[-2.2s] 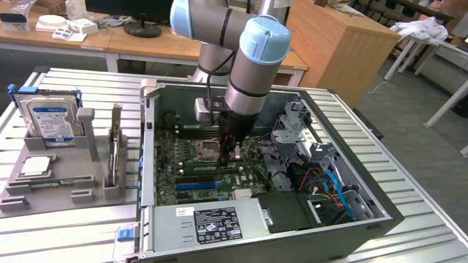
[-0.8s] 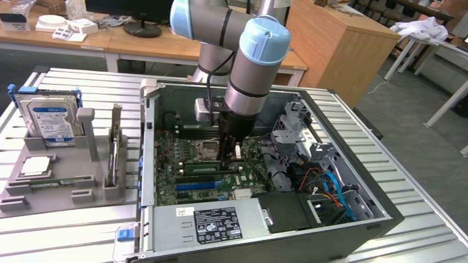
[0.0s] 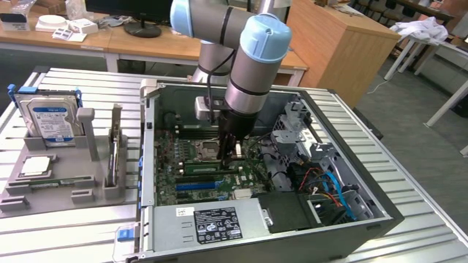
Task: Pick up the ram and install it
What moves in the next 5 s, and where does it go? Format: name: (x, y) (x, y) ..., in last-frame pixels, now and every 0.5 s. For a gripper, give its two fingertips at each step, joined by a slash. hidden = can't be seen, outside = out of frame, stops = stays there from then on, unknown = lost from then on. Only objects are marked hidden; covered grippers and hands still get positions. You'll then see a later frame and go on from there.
gripper: (221, 160)/(223, 169) (221, 158)/(223, 167) (222, 156)/(224, 165) (222, 154)/(224, 163) (223, 152)/(225, 161) (224, 149)/(226, 158) (225, 145)/(227, 154) (226, 142)/(228, 151) (227, 138)/(229, 147) (228, 134)/(230, 143) (229, 130)/(232, 139)

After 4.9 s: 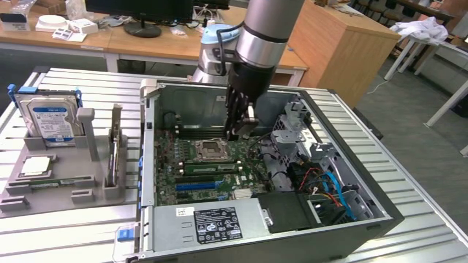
gripper: (229, 131)/(231, 140) (230, 127)/(232, 136) (230, 126)/(233, 135) (230, 126)/(233, 135) (230, 126)/(233, 135) (230, 129)/(232, 133) (231, 131)/(231, 131) (231, 131)/(231, 131) (234, 131)/(234, 131) (239, 131)/(239, 131) (242, 131)/(242, 131)

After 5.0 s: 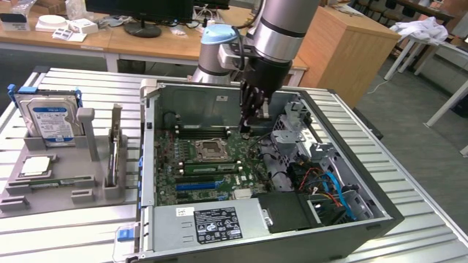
gripper: (242, 131)/(242, 131) (246, 131)/(247, 131) (250, 131)/(250, 131) (250, 131)/(250, 131) (250, 132)/(250, 132) (249, 135)/(249, 135) (248, 137)/(248, 137) (247, 139)/(248, 139) (247, 141)/(247, 141) (246, 143)/(246, 143) (245, 144)/(246, 145)

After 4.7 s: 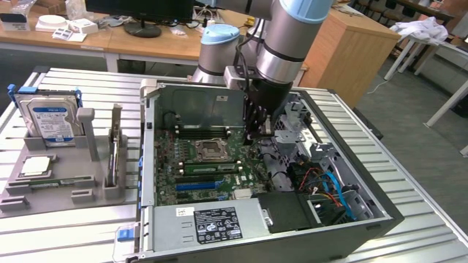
gripper: (246, 143)/(246, 144) (245, 145)/(245, 146) (244, 148)/(245, 148) (244, 150)/(244, 150) (243, 152)/(243, 153) (242, 154)/(242, 155) stops

